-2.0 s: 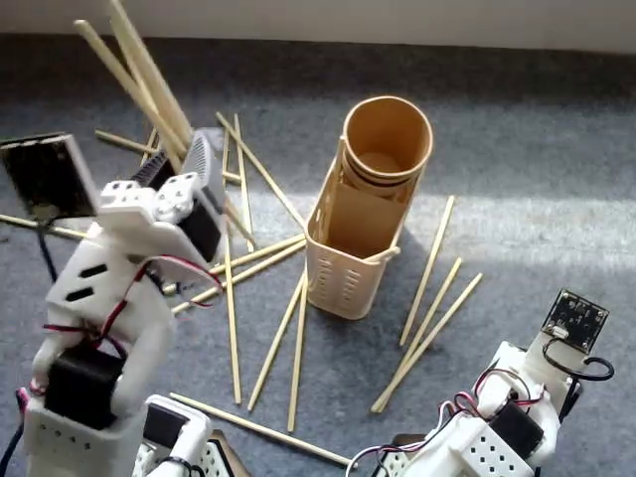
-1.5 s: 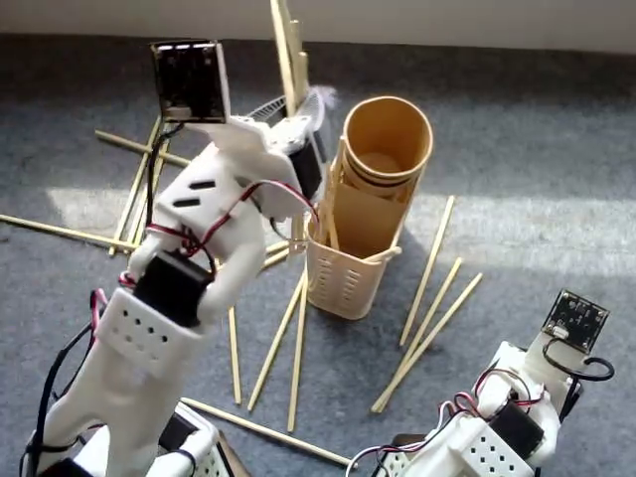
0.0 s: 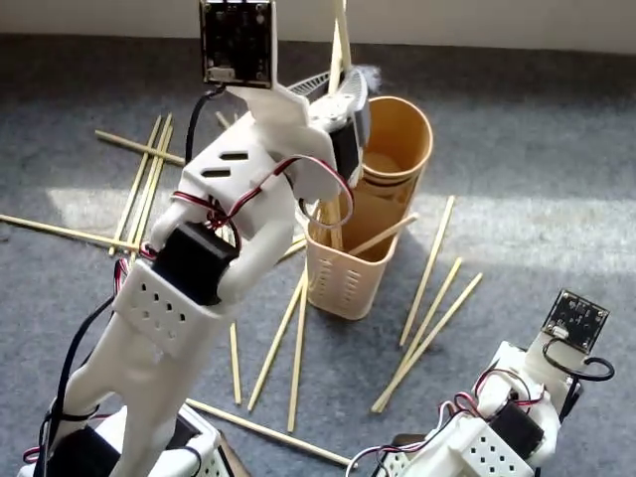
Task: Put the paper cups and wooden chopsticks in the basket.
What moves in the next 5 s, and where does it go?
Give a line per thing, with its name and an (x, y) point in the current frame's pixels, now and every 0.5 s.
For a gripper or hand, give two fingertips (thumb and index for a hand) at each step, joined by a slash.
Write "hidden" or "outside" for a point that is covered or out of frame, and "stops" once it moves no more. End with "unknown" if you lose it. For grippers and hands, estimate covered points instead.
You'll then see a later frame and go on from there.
wooden chopstick: (366, 245) (368, 236) (371, 228) stops
wooden chopstick: (343, 104) (376, 162) (394, 209) (392, 227) stops
wooden chopstick: (335, 89) (337, 103) (331, 112) (320, 114) hidden (193, 277) (193, 277) (188, 280) (180, 284) (172, 288) (166, 297)
wooden chopstick: (232, 316) (232, 316) (232, 316) (232, 316) (234, 317) (236, 318) (236, 318) (227, 307) (213, 287) (200, 268) (159, 239)
left gripper: (333, 73)/(356, 69) (337, 109)/(359, 107) (330, 128)/(351, 129) (256, 147)/(276, 149) (168, 222)/(195, 225) (166, 286)/(207, 293) (190, 283)/(250, 288) (203, 258)/(262, 259) (196, 237)/(239, 236) (190, 217)/(215, 213) (145, 222)/(169, 218)

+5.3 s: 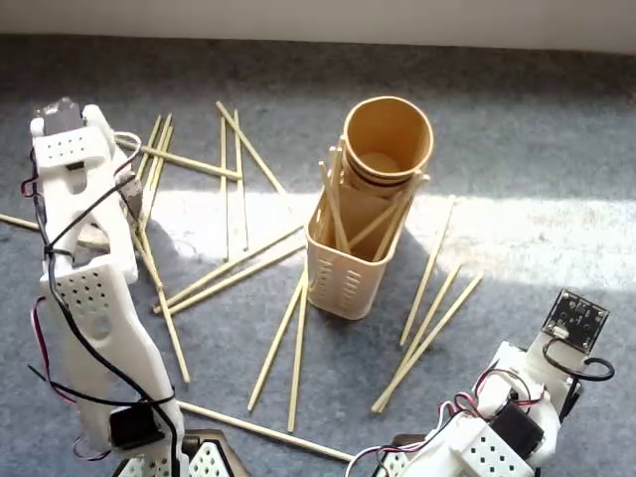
wooden chopstick: (163, 302) (172, 313) (172, 313) (172, 313) (171, 312) (170, 310) (170, 310) hidden hidden hidden hidden
wooden chopstick: (131, 221) (125, 226) (126, 224) (125, 220) (124, 216) hidden (129, 154) hidden hidden hidden hidden
wooden chopstick: (66, 235) (66, 237) (66, 237) (68, 233) (72, 227) hidden (143, 93) (242, 71) (342, 50) (332, 76) (322, 103)
wooden chopstick: (136, 185) (136, 185) (136, 185) (131, 185) (124, 185) hidden (149, 95) (247, 72) (345, 50) (335, 80) (325, 110)
wooden chopstick: (168, 156) (168, 156) (168, 156) (168, 156) (172, 160) (176, 166) stops
left gripper: (111, 229)/(137, 225) (62, 225)/(99, 214) (65, 236)/(131, 202) (71, 241)/(143, 201) (87, 224)/(128, 203) (103, 159)/(119, 154) (139, 82)/(155, 78) (237, 50)/(256, 48) (336, 18)/(356, 19) (326, 64)/(346, 66) (317, 111)/(336, 113)

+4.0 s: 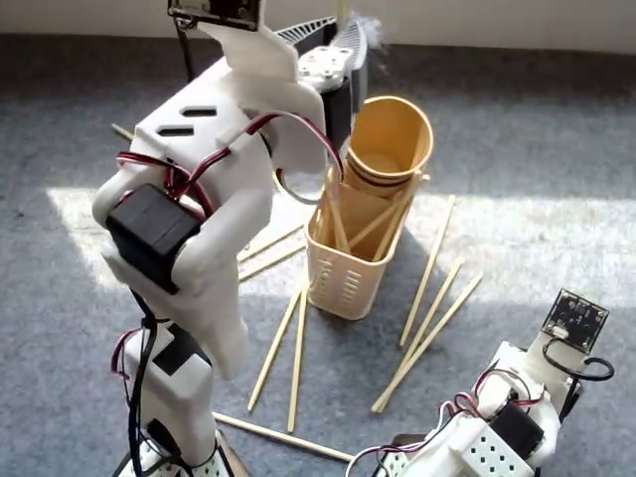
wooden chopstick: (342, 50) (332, 76) (322, 103) (320, 123) (343, 139) (332, 219) stops
wooden chopstick: (345, 50) (335, 80) (325, 110) (323, 133) (342, 148) (329, 223) stops
left gripper: (336, 18)/(356, 19) (326, 64)/(346, 66) (317, 111)/(336, 113) (315, 150)/(333, 152) (337, 160)/(359, 163) (287, 145)/(327, 150) (95, 99)/(138, 80) (155, 194)/(223, 194) (192, 221)/(253, 245) (205, 248)/(253, 293) (206, 267)/(239, 303)

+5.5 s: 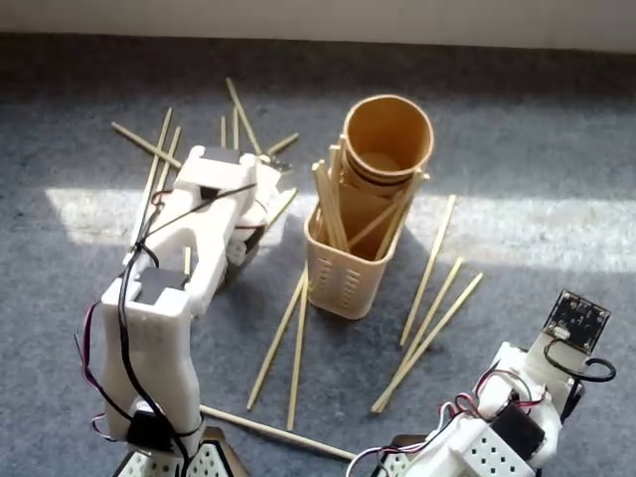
wooden chopstick: (241, 248) (215, 169) (196, 128) (266, 125) (328, 119) (337, 146) (341, 208) (342, 217) stops
wooden chopstick: (245, 252) (221, 167) (201, 127) (272, 125) (334, 119) (343, 145) (347, 206) (348, 214) stops
wooden chopstick: (224, 188) (222, 170) (222, 170) (222, 170) (222, 170) hidden hidden (222, 170) stops
left gripper: (211, 268)/(225, 281) (219, 159)/(236, 162) (210, 154)/(231, 153) (272, 148)/(293, 151) (324, 134)/(345, 141) (318, 129)/(347, 136) (299, 131)/(341, 138) (91, 80)/(139, 67) (129, 149)/(187, 141) (185, 177)/(270, 176) (175, 183)/(271, 178)

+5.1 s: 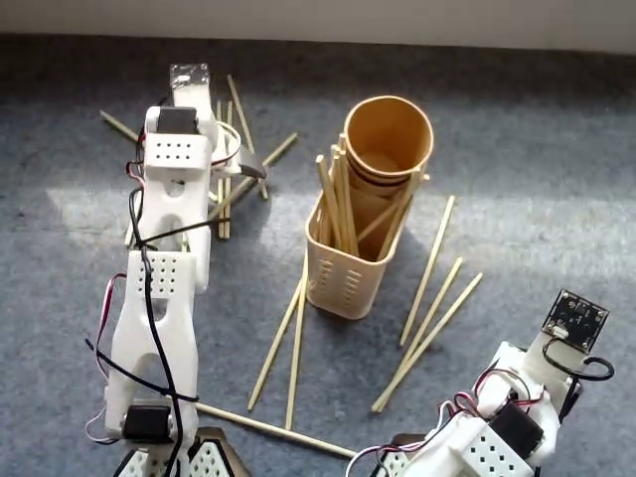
wooden chopstick: (241, 186) (255, 199) (259, 205) (255, 203) (254, 203) (254, 203) hidden hidden hidden (254, 203) (254, 203)
wooden chopstick: (160, 156) (175, 147) (204, 140) (197, 139) hidden hidden (189, 173) stops
wooden chopstick: (221, 170) (220, 170) (242, 171) hidden hidden (260, 94) (315, 108) (355, 119) (367, 135) (360, 177) (344, 214)
wooden chopstick: (229, 170) (230, 170) (249, 170) hidden hidden (263, 94) (320, 101) (361, 107) (379, 111) (380, 142) (347, 219)
wooden chopstick: (247, 137) (247, 137) hidden (273, 139) (273, 139) (273, 139) hidden hidden (273, 139) stops
left gripper: (169, 184)/(266, 177) (184, 189)/(258, 187) (230, 189)/(258, 190) (217, 187)/(236, 187) (201, 131)/(219, 131) (234, 113)/(253, 115) (302, 133)/(321, 136) (338, 147)/(357, 150) (351, 166)/(369, 171) (350, 194)/(378, 207) (337, 164)/(383, 188)

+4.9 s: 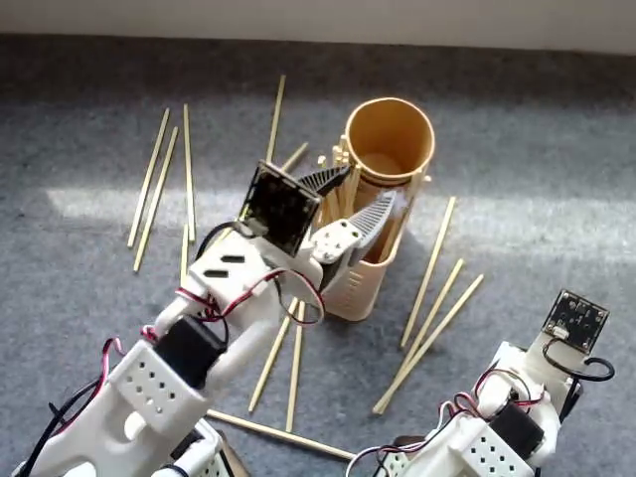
left gripper: (350, 166)/(396, 192) (301, 159)/(349, 177) (293, 174)/(331, 194) (253, 187)/(290, 194) (212, 200)/(249, 195) (176, 206)/(218, 198) (144, 208)/(195, 202) (112, 210)/(171, 207) (108, 215)/(169, 212) (111, 225)/(164, 221) (137, 222)/(162, 220)
right gripper: (556, 376)/(573, 384) (556, 376)/(573, 384) (510, 350)/(529, 354) stops
human hand: outside (453, 330)/(457, 233) (336, 207)/(316, 183) outside outside outside outside outside outside outside outside

